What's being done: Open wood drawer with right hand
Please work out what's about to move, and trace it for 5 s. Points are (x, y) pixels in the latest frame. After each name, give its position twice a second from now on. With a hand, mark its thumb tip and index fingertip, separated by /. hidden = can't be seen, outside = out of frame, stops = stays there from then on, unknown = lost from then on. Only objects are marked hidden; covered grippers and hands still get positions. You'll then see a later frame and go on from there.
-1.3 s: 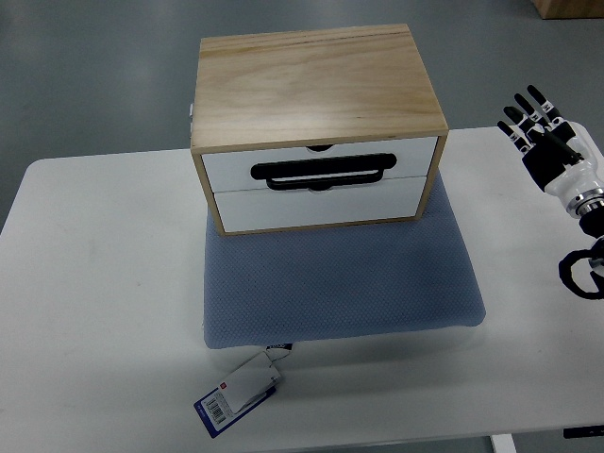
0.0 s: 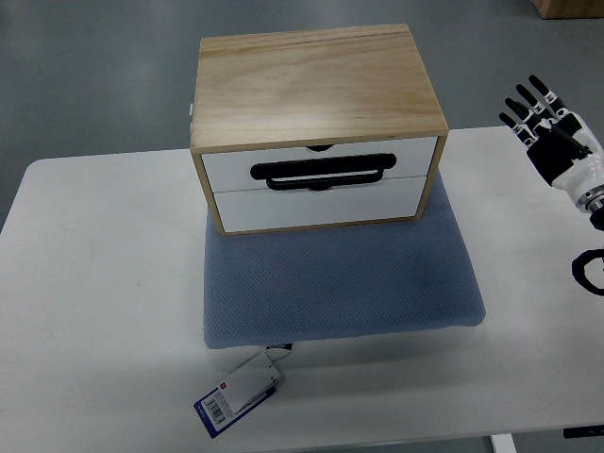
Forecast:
black and white robot hand: (586, 153)/(532, 78) (595, 138)/(539, 62) (577, 122)/(522, 46) (518, 105)/(472, 31) (459, 89)/(422, 16) (422, 113)/(364, 32) (389, 145)/(319, 72) (385, 162)/(309, 100) (360, 194)/(297, 135) (351, 212)/(292, 159) (341, 220)/(292, 166)

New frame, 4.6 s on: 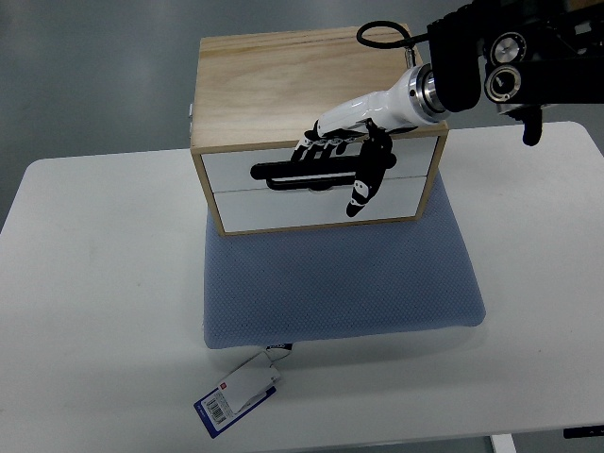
white-fronted wooden drawer with black handle: (321, 163) (321, 163) (321, 163) (321, 163) (322, 168) (323, 175) (325, 183) (326, 191) stops
black and white robot hand: (350, 214)/(292, 163) (338, 222)/(292, 166) (337, 224)/(295, 167) (340, 226)/(298, 169) (345, 234)/(302, 180) (351, 245)/(305, 194) (358, 259)/(307, 209) (365, 274)/(309, 224) (368, 271)/(310, 217) (357, 231)/(290, 176) (340, 89)/(317, 36)

